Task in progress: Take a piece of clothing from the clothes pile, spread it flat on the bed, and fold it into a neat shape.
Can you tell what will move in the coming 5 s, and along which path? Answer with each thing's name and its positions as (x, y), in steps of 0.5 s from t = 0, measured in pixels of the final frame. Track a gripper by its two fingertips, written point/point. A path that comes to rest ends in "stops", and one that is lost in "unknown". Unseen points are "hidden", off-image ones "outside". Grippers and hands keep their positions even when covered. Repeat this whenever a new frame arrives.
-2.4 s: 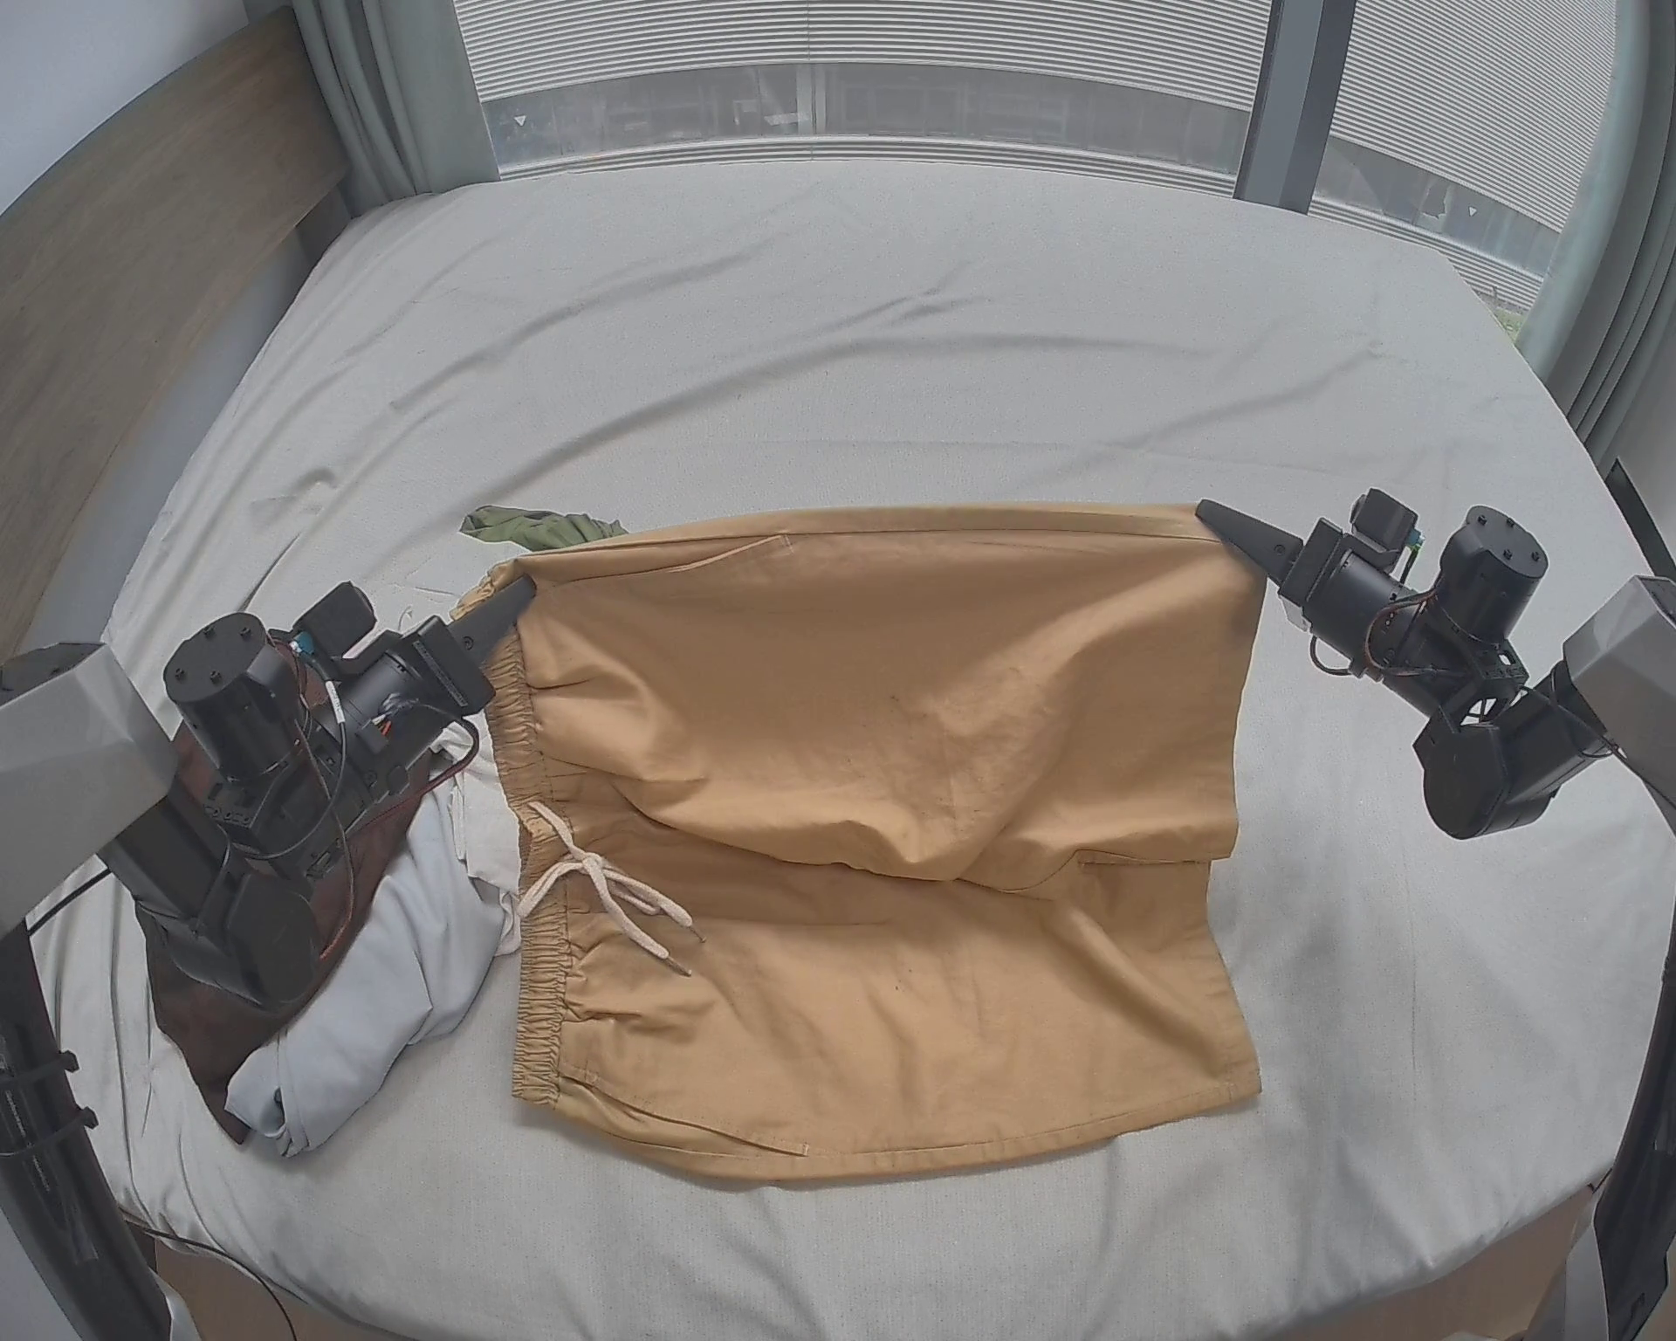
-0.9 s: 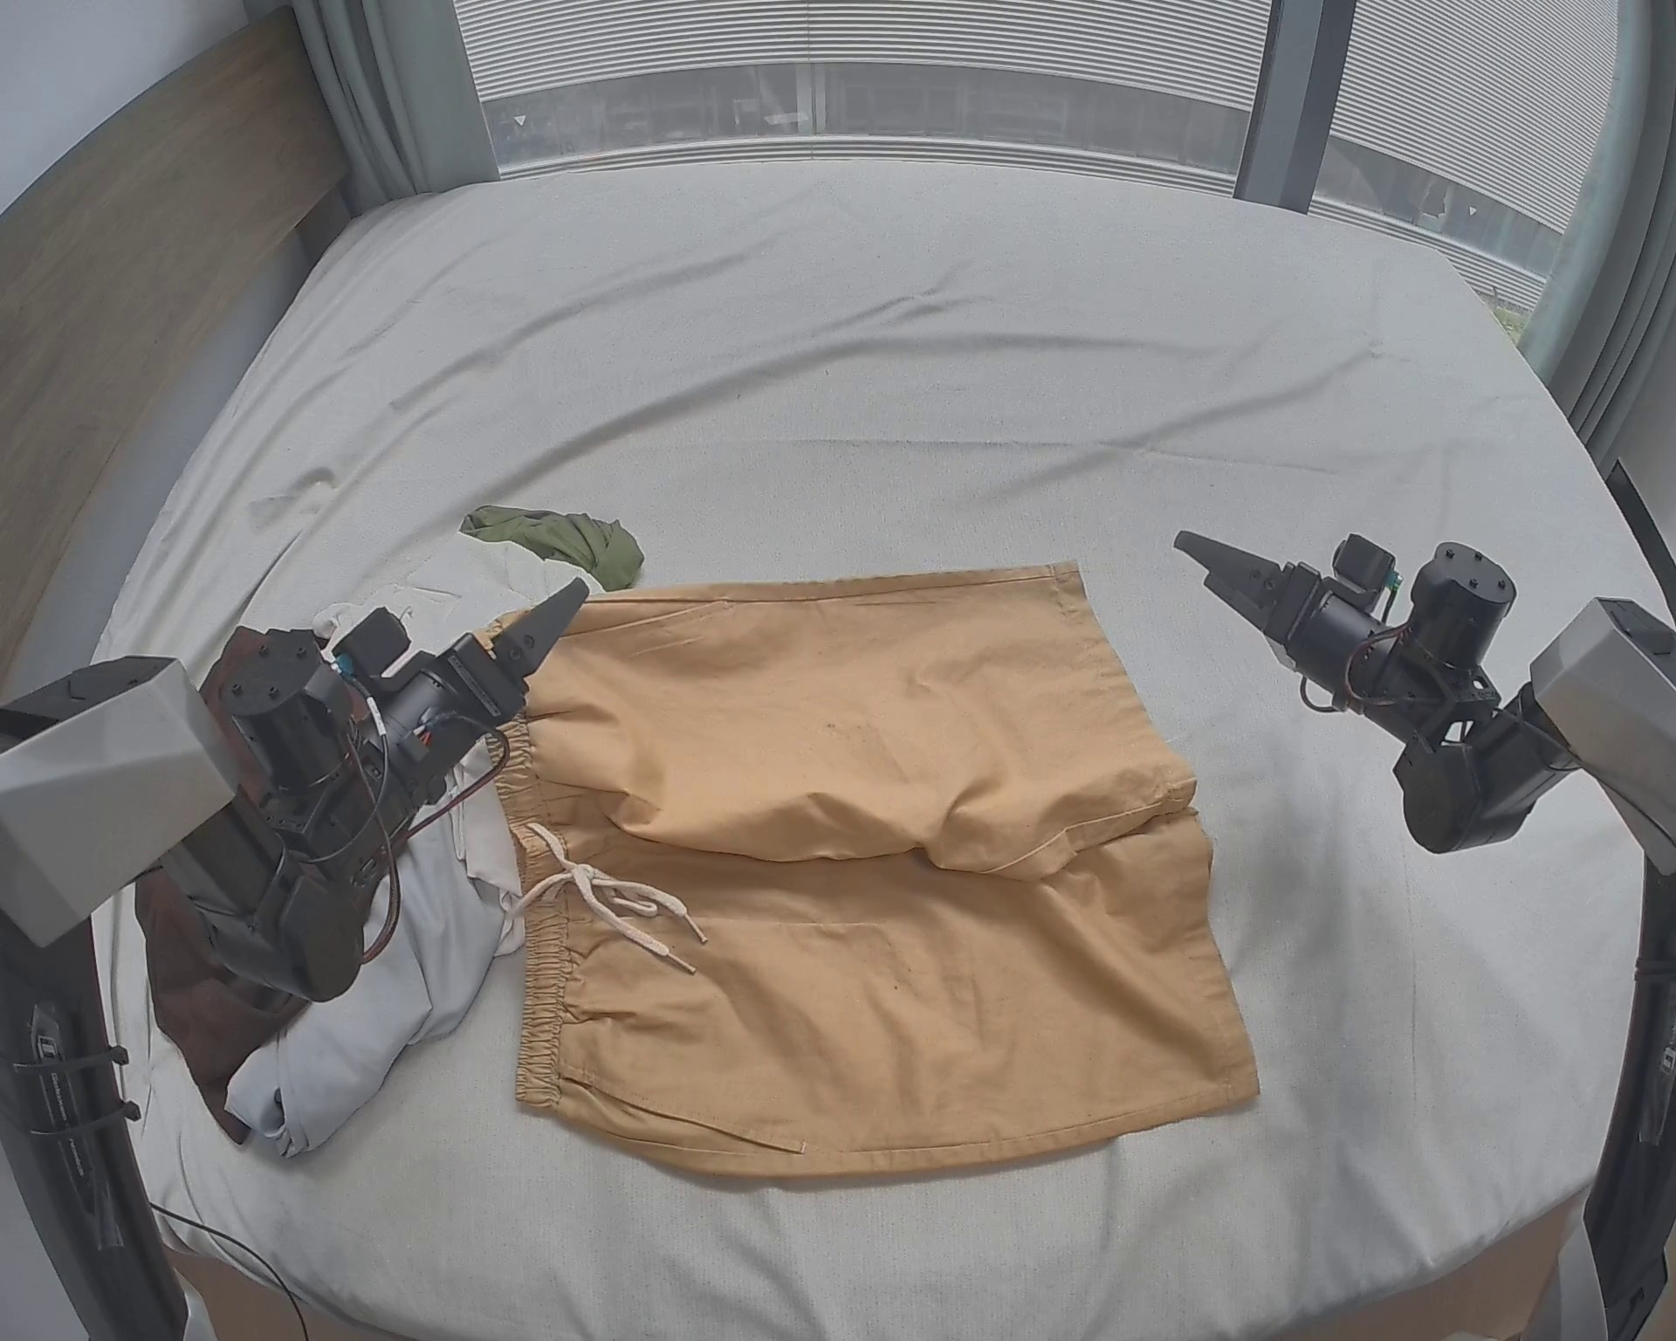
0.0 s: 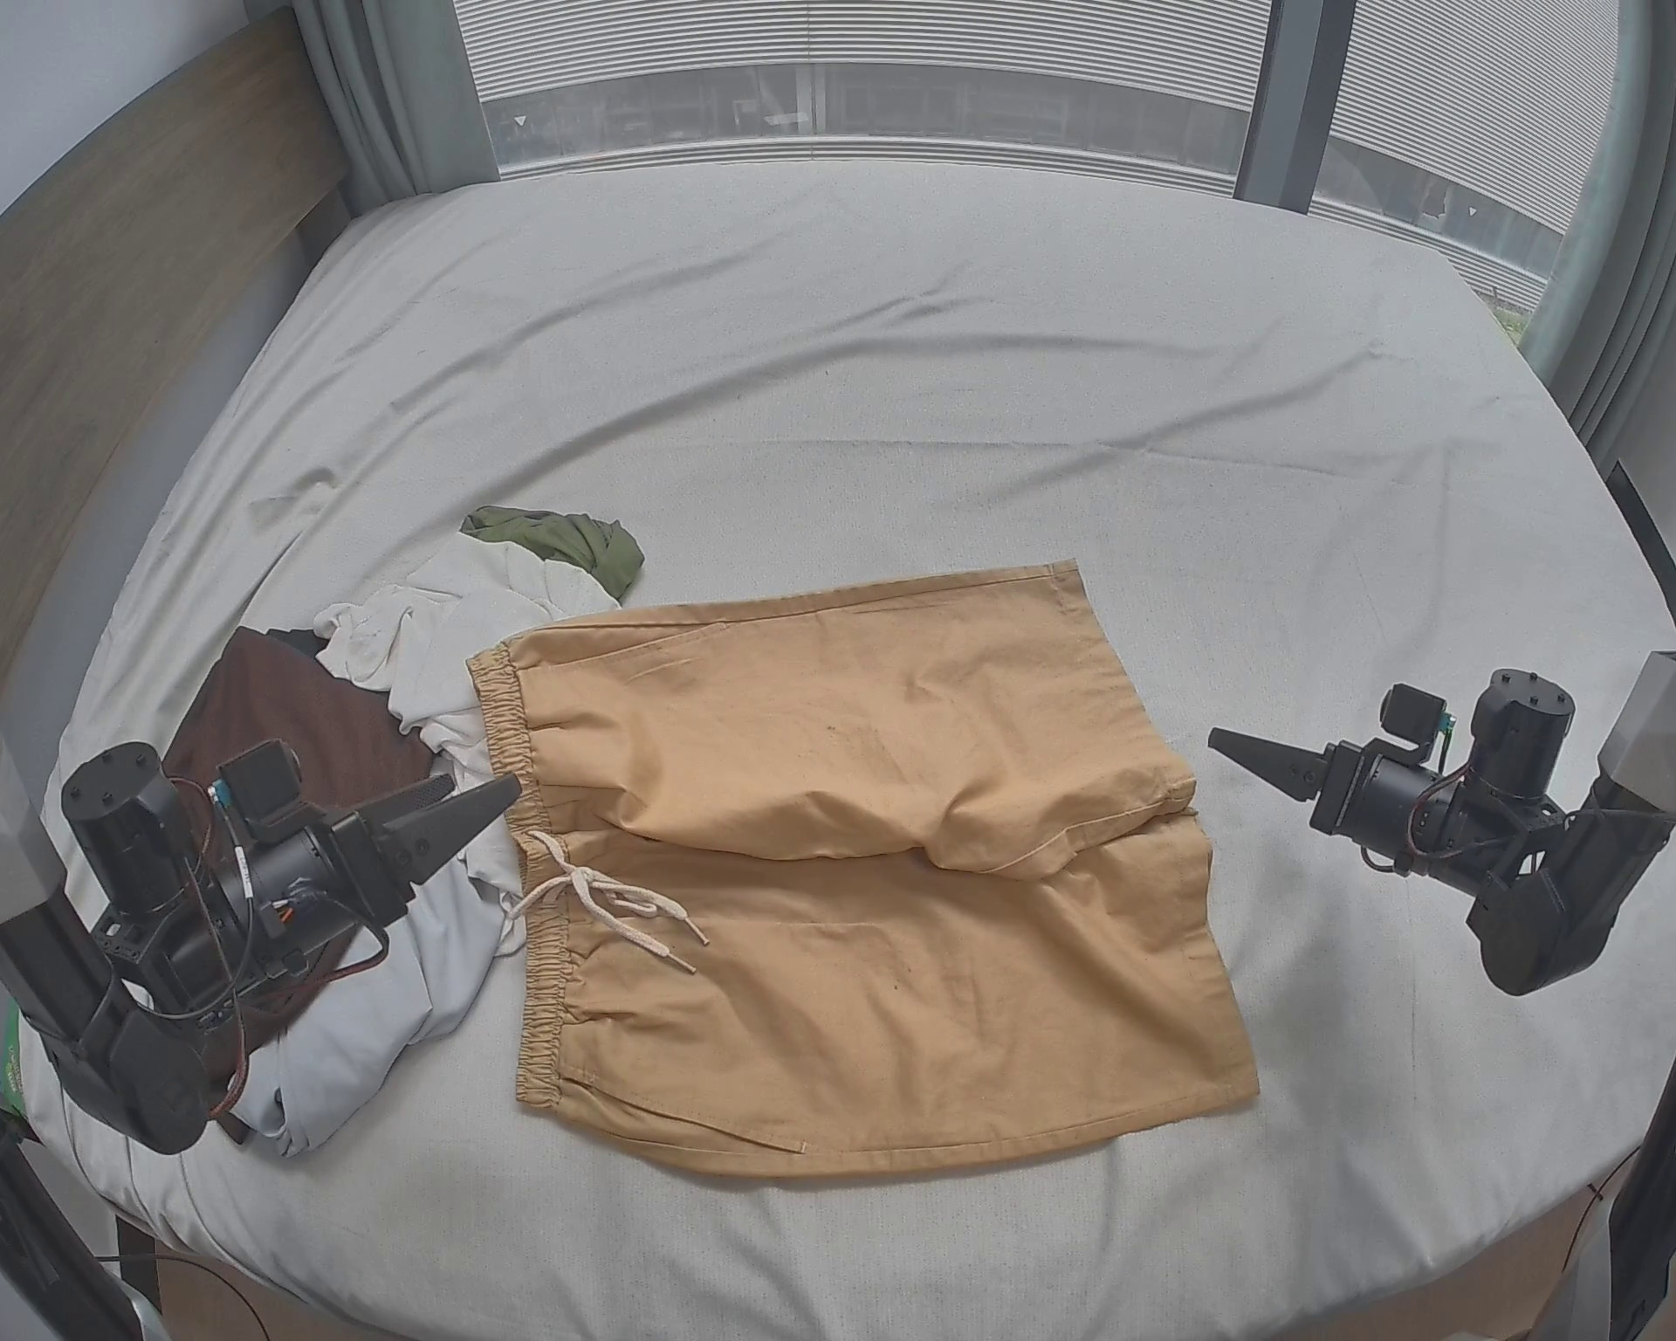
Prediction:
robot's left gripper: (448, 786)/(510, 792) (455, 866)/(521, 894) (466, 963)/(539, 1008) (479, 1038)/(553, 1078) (501, 1075)/(574, 1108) (523, 1076)/(597, 1108) (552, 1072)/(557, 1073) stops
robot's right gripper: (1217, 734)/(1263, 743) (1214, 756)/(1261, 765) (1212, 780)/(1262, 784) (1211, 780)/(1261, 783) (1213, 775)/(1262, 778) (1215, 771)/(1265, 773) (1220, 783)/(1270, 786) (1215, 946)/(1274, 930) (1202, 1064)/(1262, 1039) (1188, 1079)/(1246, 1050) (1218, 1066)/(1221, 1065)

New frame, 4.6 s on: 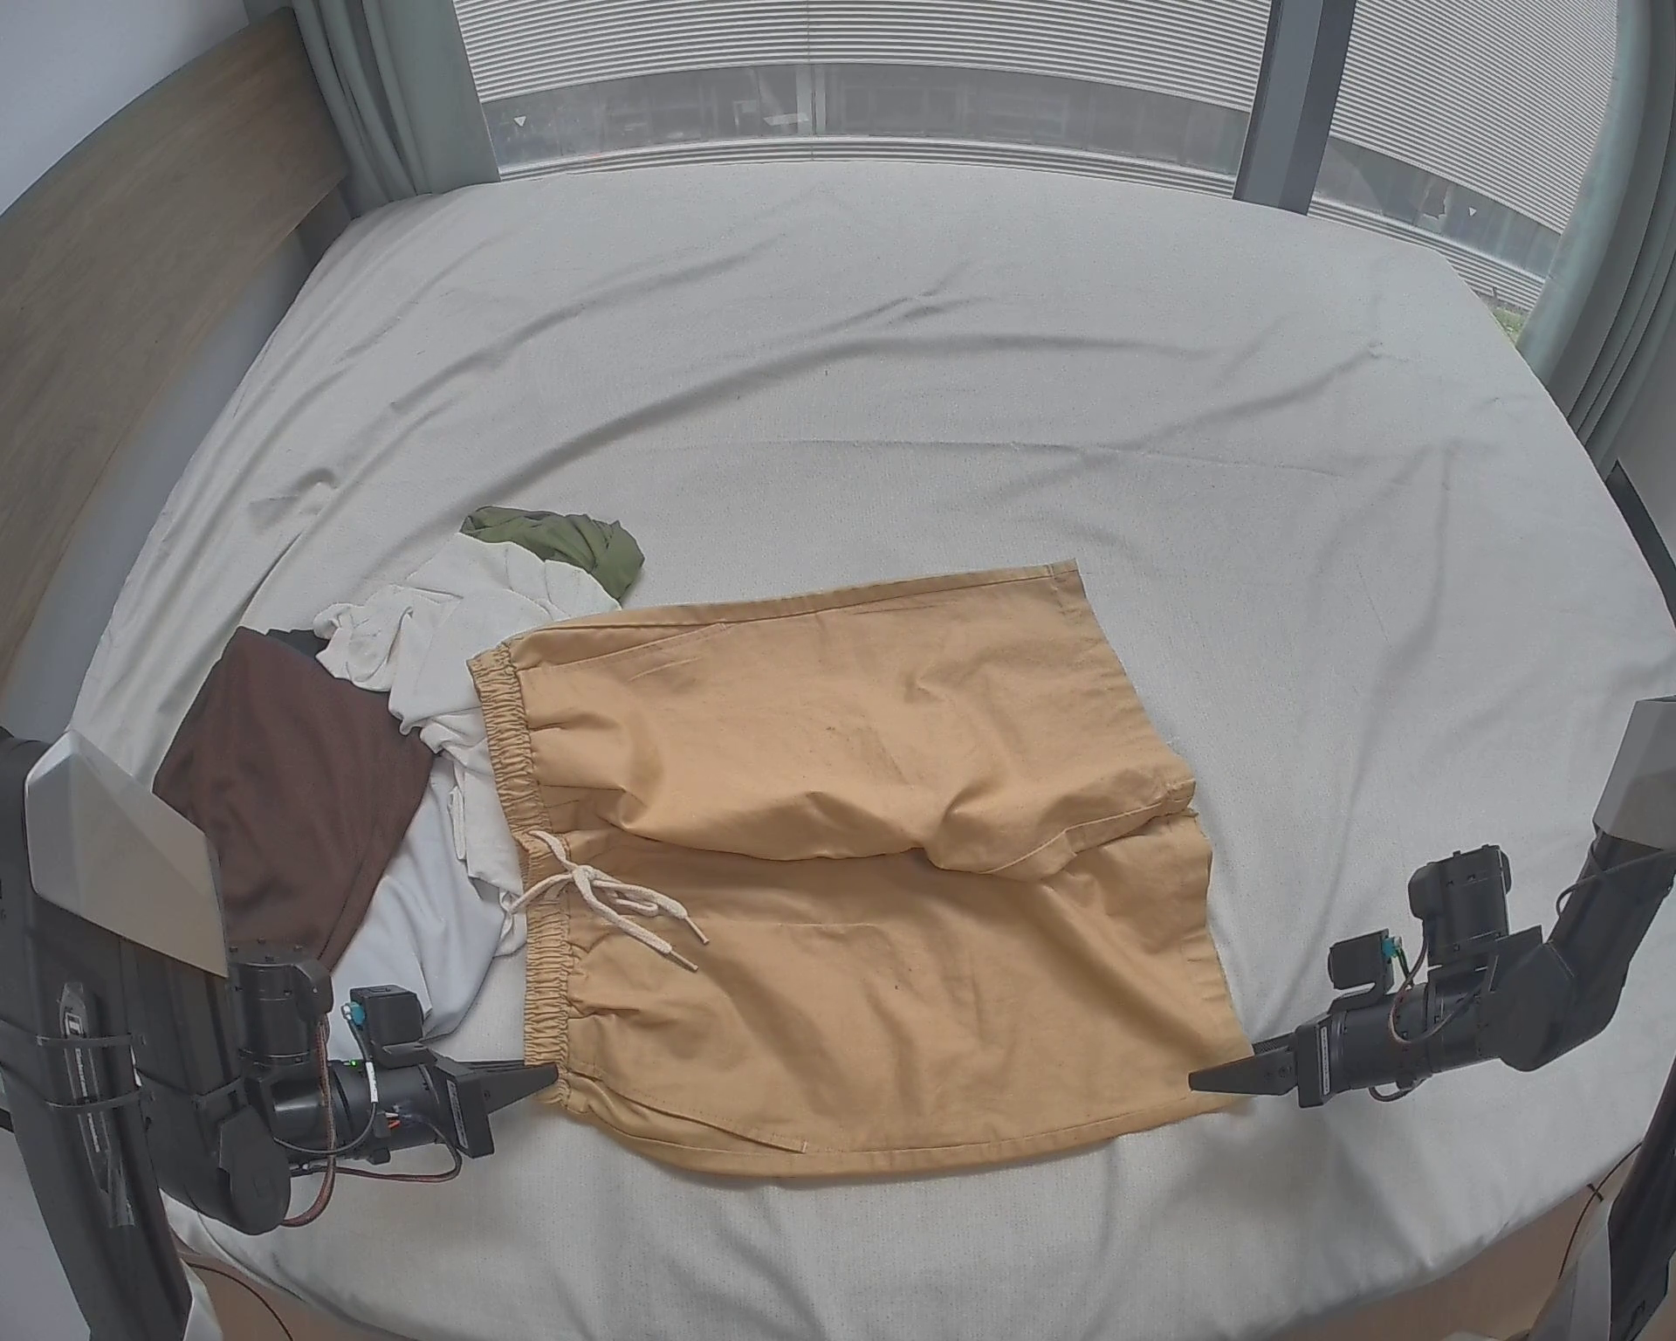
tan drawstring shorts: (859, 872) (859, 872) (859, 880) (858, 870) (857, 860) (855, 851) (852, 827) (845, 789) (843, 765) (848, 741) (854, 733)
robot's left gripper: (548, 1069)/(553, 1071) (548, 1074)/(553, 1076) (538, 1103)/(543, 1105) (545, 1100)/(549, 1102) (530, 1035)/(533, 1036) (493, 996)/(496, 998) (468, 920)/(471, 920) (465, 876)/(467, 877) (463, 835)/(466, 836) (469, 795)/(472, 794) (476, 769)/(480, 768)
robot's right gripper: (1195, 1076)/(1240, 1053) (1217, 1067)/(1220, 1066) (1212, 1088)/(1216, 1086) (1210, 1078)/(1213, 1077) (1227, 1005)/(1230, 1003) (1237, 992)/(1240, 990) (1238, 907)/(1240, 905) (1249, 785)/(1250, 784) (1238, 750)/(1239, 749) (1207, 672)/(1208, 673) (1193, 611)/(1195, 612)

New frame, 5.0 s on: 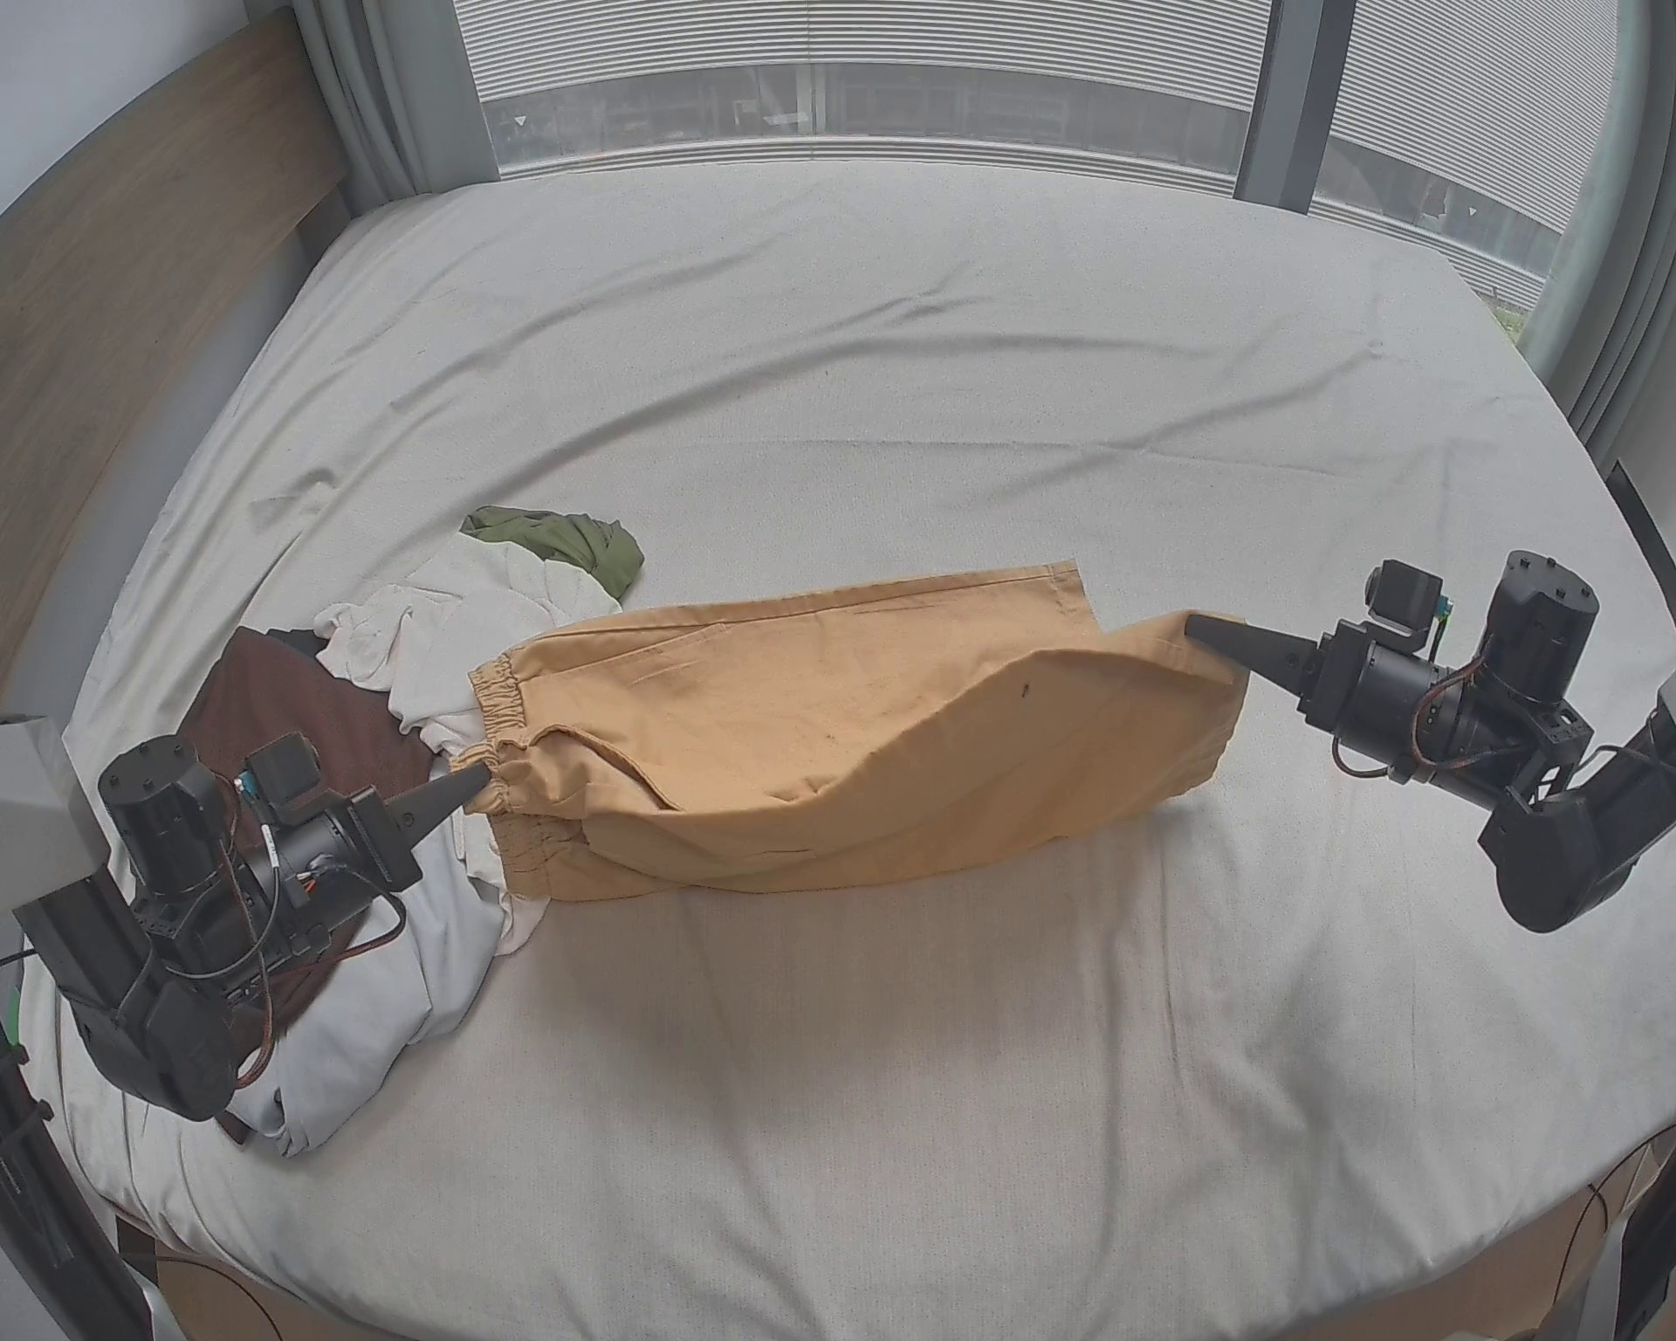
tan drawstring shorts: (854, 733) (856, 731) (868, 712) (875, 707) (871, 707) (867, 705) (859, 699) (859, 731) (846, 741) stops
robot's left gripper: (476, 769)/(480, 768) (470, 747)/(474, 745) (463, 742)/(467, 740) (457, 720)/(460, 718) (459, 701)/(462, 699) (465, 697)/(469, 694) (465, 680)/(469, 677) (435, 686)/(487, 645) (413, 668)/(473, 611) (445, 711)/(504, 660) (485, 776)/(553, 745)
robot's right gripper: (1193, 611)/(1195, 612) (1195, 576)/(1196, 577) (1191, 518)/(1192, 520) (1176, 515)/(1177, 517) (1146, 525)/(1148, 527) (1121, 506)/(1123, 508) (1108, 505)/(1111, 507) (1088, 487)/(1121, 514) (1085, 499)/(1139, 541) (1121, 619)/(1175, 658) (1141, 738)/(1200, 767)

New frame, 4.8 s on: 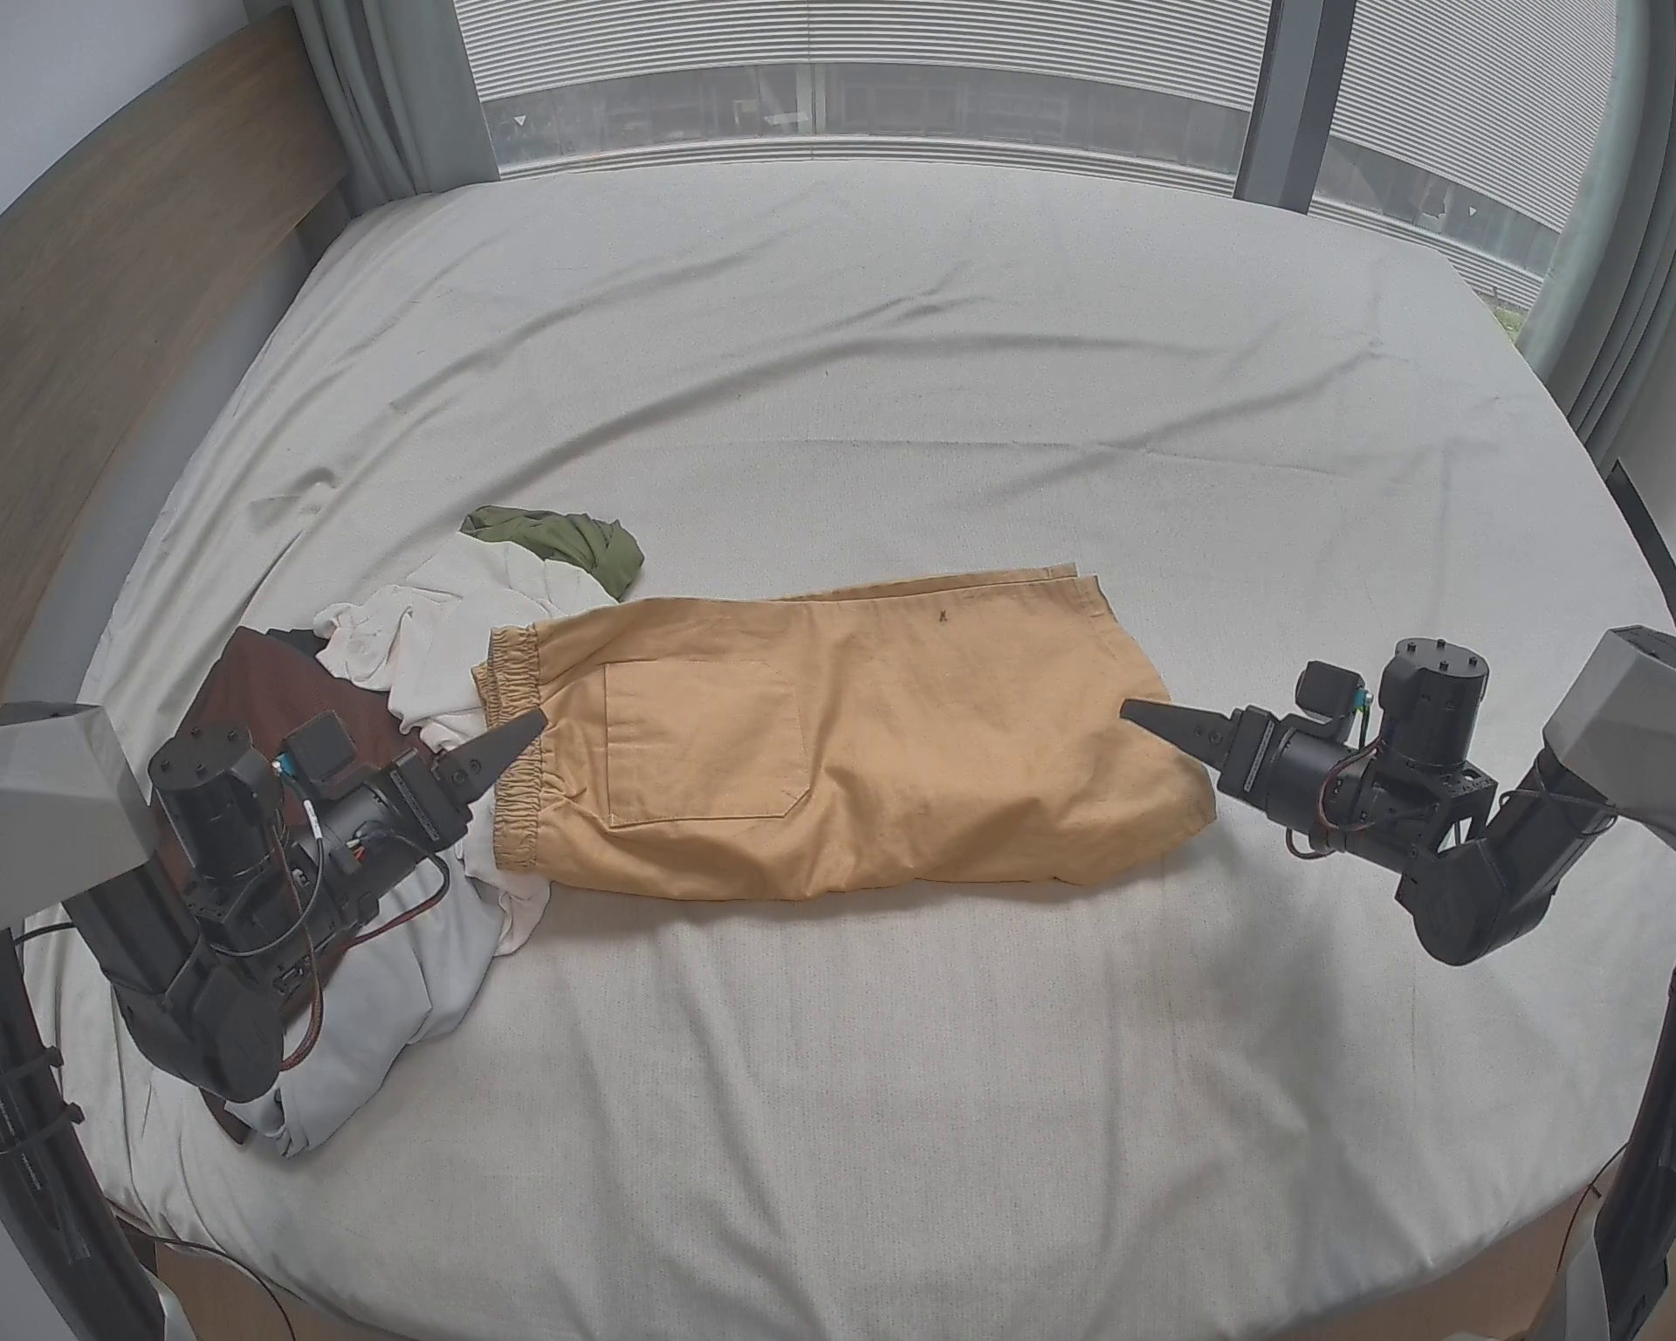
tan drawstring shorts: (846, 741) (846, 741) (846, 741) (846, 741) (846, 741) (846, 741) (846, 741) (849, 748) (854, 760) (887, 799) (923, 849)
robot's left gripper: (475, 759)/(541, 724) (491, 782)/(560, 752) (491, 782)/(561, 753) (491, 782)/(560, 752) (490, 780)/(559, 750) (487, 775)/(556, 745) (484, 769)/(552, 738) stops
robot's right gripper: (1129, 711)/(1187, 742) (1154, 749)/(1213, 781) (1106, 798)/(1169, 824) (1045, 823)/(1115, 846) (1030, 791)/(1101, 814) (1005, 780)/(1080, 804) (992, 771)/(1070, 796) (1041, 797)/(1046, 798) (1060, 822)/(1065, 823) (1103, 867)/(1109, 867) (1141, 945)/(1147, 944)

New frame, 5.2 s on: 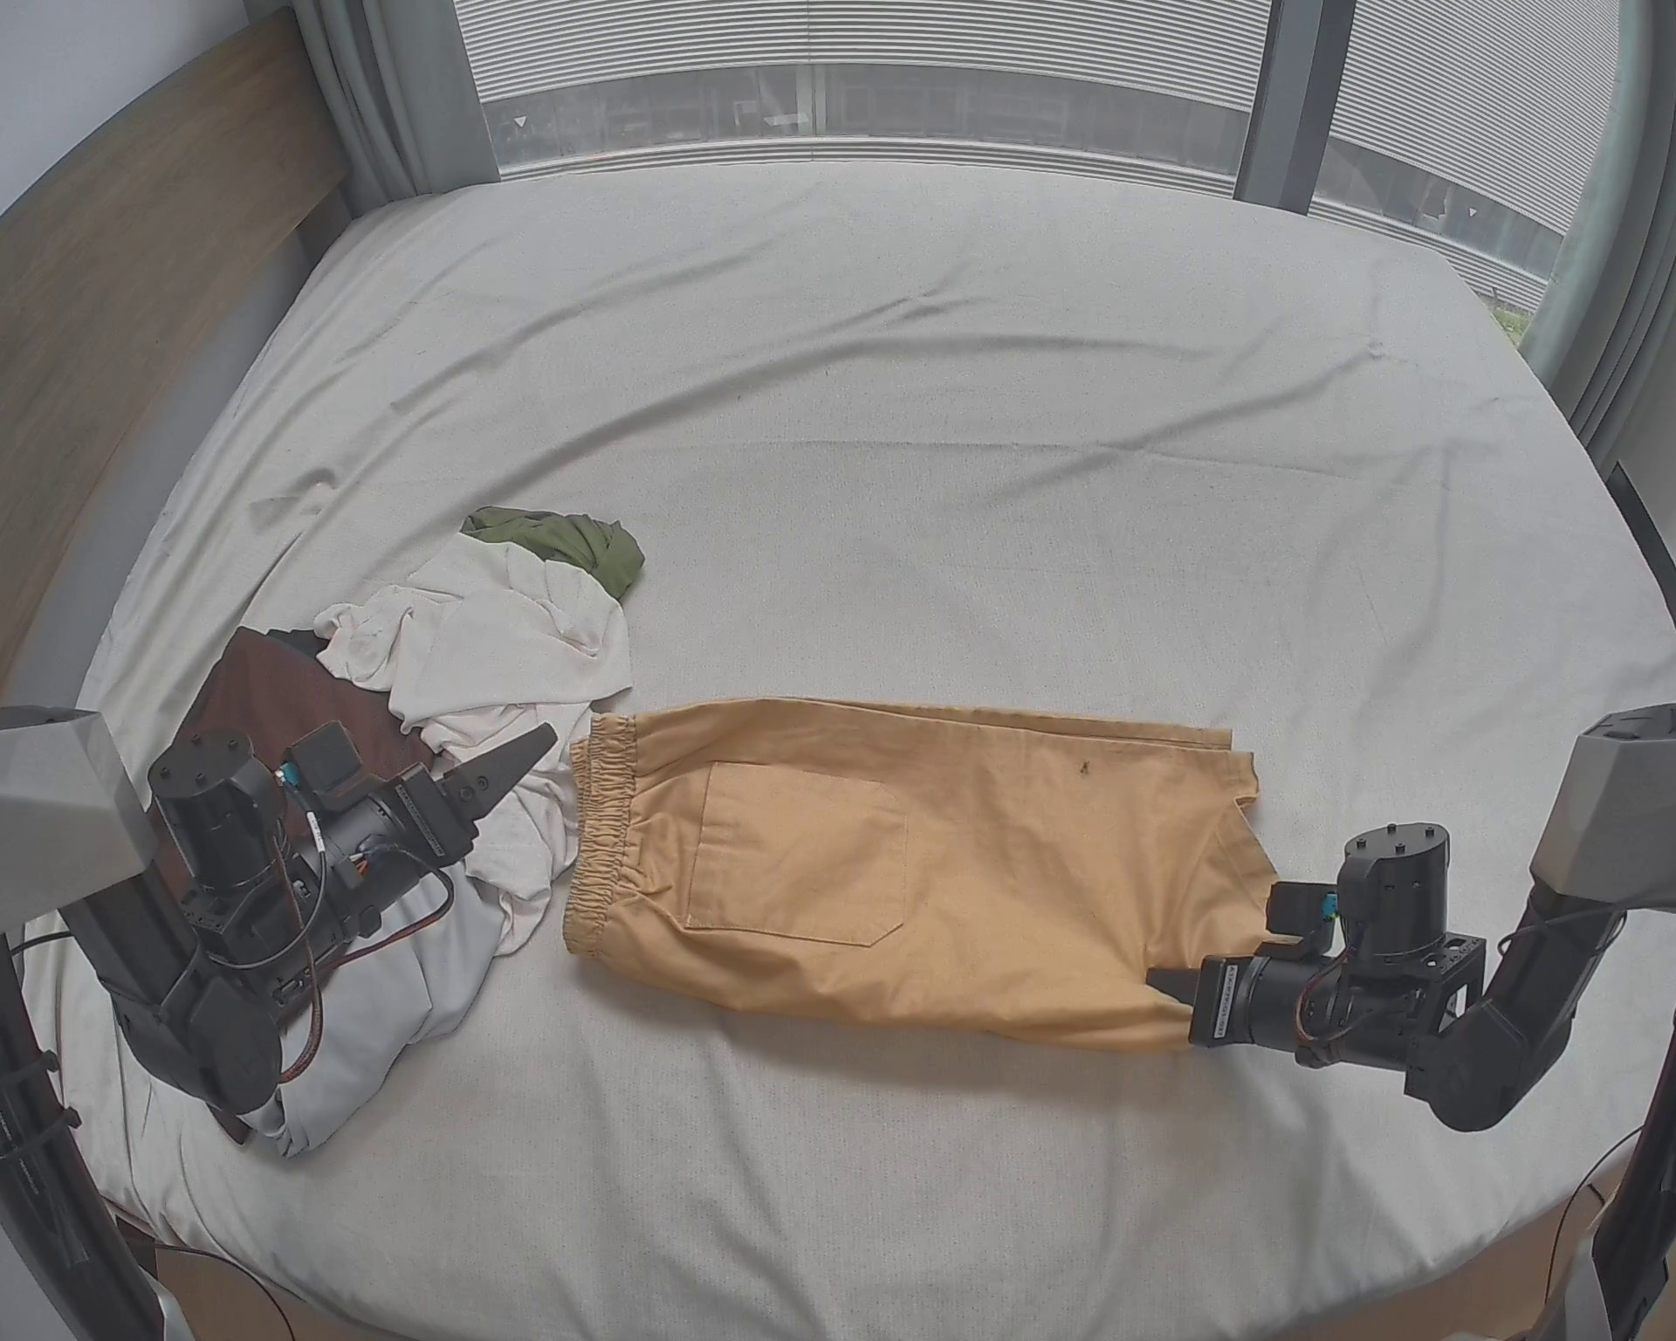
tan drawstring shorts: (938, 872) (966, 904) stops
robot's left gripper: (481, 766)/(548, 734) (484, 769)/(553, 738) (488, 772)/(556, 741) (498, 782)/(567, 752) (520, 847)/(591, 821) (563, 914)/(641, 900) (603, 962)/(683, 951) (634, 955)/(706, 925) (644, 918)/(709, 874) (649, 900)/(707, 858) (675, 882)/(684, 875)
robot's right gripper: (1156, 976)/(1162, 976) (1186, 994)/(1191, 994) (1158, 955)/(1244, 955) (1263, 842)/(1344, 861) (1153, 757)/(1241, 767) (1114, 756)/(1203, 763) (1113, 760)/(1202, 766) (1109, 767)/(1197, 772) (1103, 779)/(1192, 782) stops

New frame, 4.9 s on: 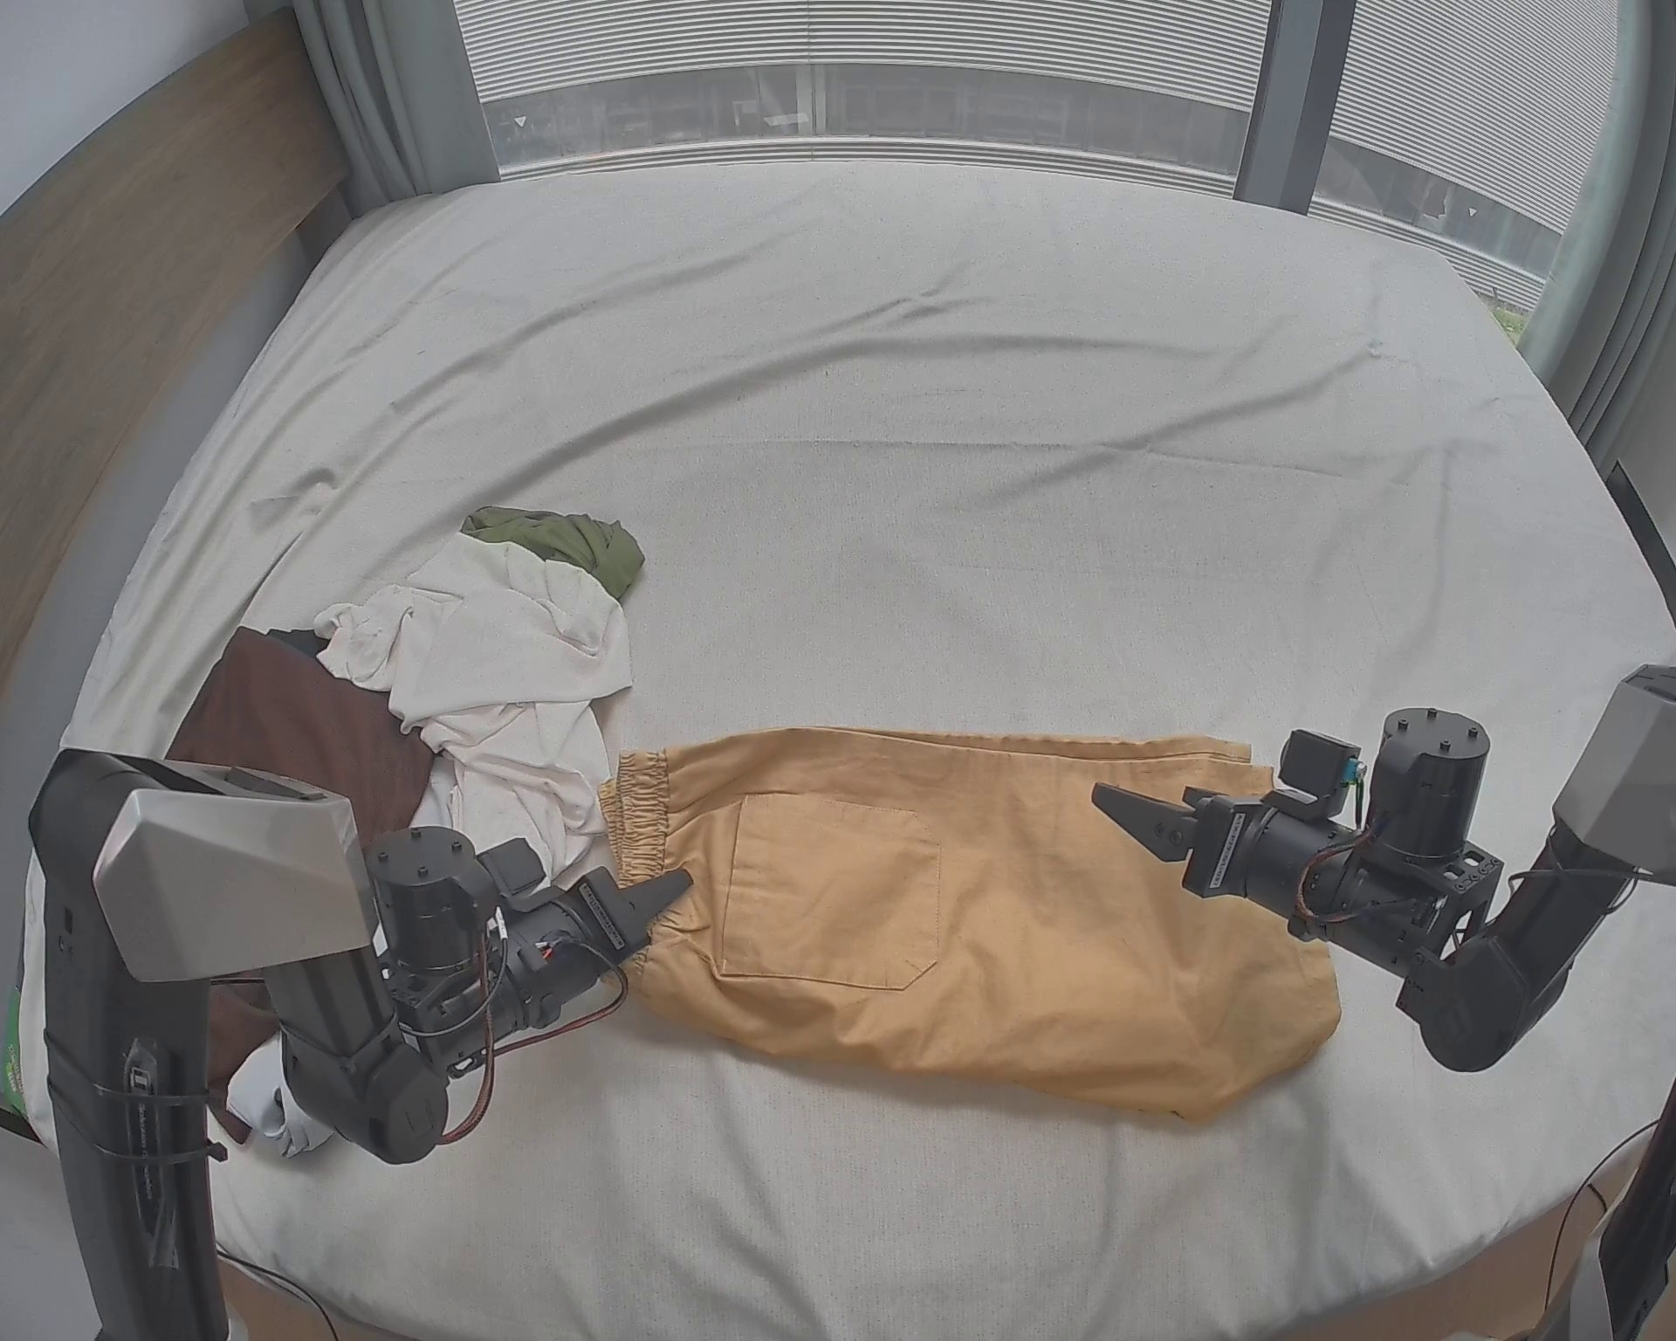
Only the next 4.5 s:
tan drawstring shorts: (972, 911) (939, 905) (906, 898) (871, 912) (853, 918) (875, 920) (921, 923) (961, 919) (982, 914) (1000, 911)
robot's left gripper: (677, 884)/(687, 877) (638, 852)/(648, 846) (579, 835)/(589, 829) (540, 848)/(549, 843) (514, 847)/(522, 842) (618, 849)/(627, 846) (727, 875)/(739, 873) (820, 858)/(833, 856) (893, 838)/(907, 836) (961, 829)/(976, 826)
robot's right gripper: (1101, 782)/(1190, 785) (1097, 786)/(1186, 788) (1078, 805)/(1168, 804) (1071, 810)/(1161, 808) (1068, 812)/(1158, 809) (1060, 787)/(1149, 783) (1065, 759)/(1150, 752) (1075, 727)/(1159, 723) (1083, 705)/(1165, 703) (1094, 673)/(1174, 675)

